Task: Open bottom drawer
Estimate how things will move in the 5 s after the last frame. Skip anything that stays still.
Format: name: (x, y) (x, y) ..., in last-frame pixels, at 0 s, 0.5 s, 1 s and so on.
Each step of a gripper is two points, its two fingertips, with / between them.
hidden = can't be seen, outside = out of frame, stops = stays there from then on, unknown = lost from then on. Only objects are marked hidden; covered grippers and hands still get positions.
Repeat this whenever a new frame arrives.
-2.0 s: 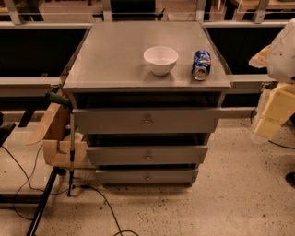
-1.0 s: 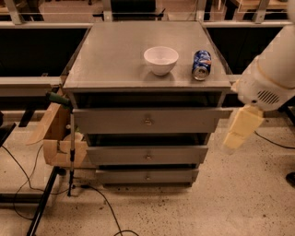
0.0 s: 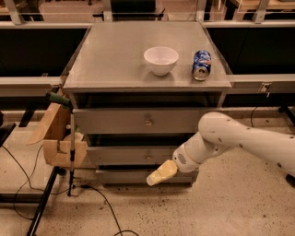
robot gripper with yellow fingers: (149, 183)/(179, 156) (148, 180)/(179, 158) (147, 175)/(179, 164) (147, 170)/(180, 172) (144, 166)/(176, 178) (143, 171)/(173, 187) (143, 172)/(171, 190) (145, 171)/(167, 191) (144, 170)/(162, 191) (141, 169)/(158, 190) (140, 170)/(155, 191)

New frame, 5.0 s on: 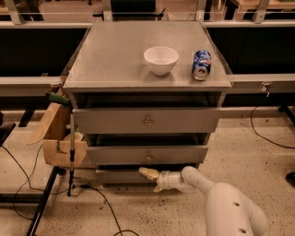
robot gripper with yellow fingers: (140, 170)/(155, 191) (137, 171)/(151, 191) (136, 171)/(151, 190) (138, 171)/(152, 189) (139, 171)/(153, 188) (138, 174)/(147, 184) (141, 177)/(144, 183) (143, 178)/(145, 182) stops

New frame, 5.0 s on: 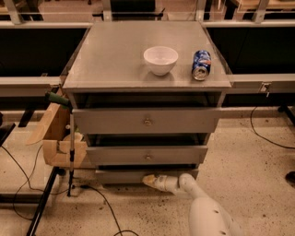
robot gripper with yellow fingers: (143, 179)/(144, 183) (143, 179)/(145, 183) (144, 179)/(145, 183) (143, 182)/(143, 185) (141, 188)/(141, 190) (140, 200)/(140, 202) (144, 204)/(145, 206) (154, 196)/(155, 199) (156, 192)/(157, 195) (147, 185)/(166, 196) (145, 177)/(171, 194)

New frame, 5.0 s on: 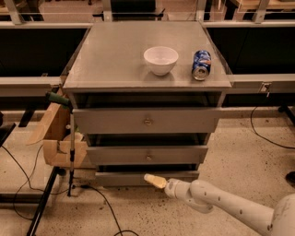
robot gripper with yellow fingers: (145, 177)/(171, 194) (147, 169)/(173, 187) (147, 168)/(173, 181) (147, 173)/(174, 176) (147, 180)/(174, 173) (146, 183)/(171, 170) (142, 183)/(164, 164) (142, 185)/(164, 164) (145, 188)/(166, 165) (150, 192)/(168, 166) (154, 196)/(171, 168)

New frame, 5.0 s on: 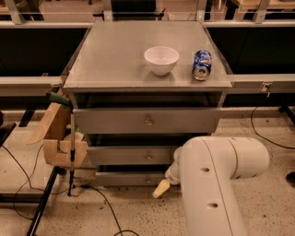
robot gripper with yellow fingers: (154, 196)/(171, 168) (157, 198)/(170, 169) (160, 200)/(169, 171) (163, 201)/(170, 171) (164, 202)/(172, 171) (165, 202)/(173, 171) (165, 201)/(172, 170) (165, 197)/(172, 167) (165, 196)/(171, 166) (165, 196)/(171, 168) (164, 190)/(171, 168)

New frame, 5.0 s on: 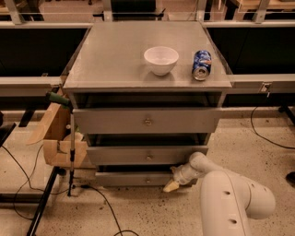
grey drawer with round knob: (147, 177) (147, 180) (147, 183) stops
robot gripper with yellow fingers: (164, 190)/(171, 168) (167, 185)/(168, 177) (167, 188)/(168, 182) (167, 188)/(168, 182) (167, 189)/(168, 182) (167, 200)/(168, 180) (167, 210)/(169, 177) (166, 216)/(167, 182) (164, 213)/(167, 183) (162, 208)/(166, 183) (162, 203)/(166, 183)

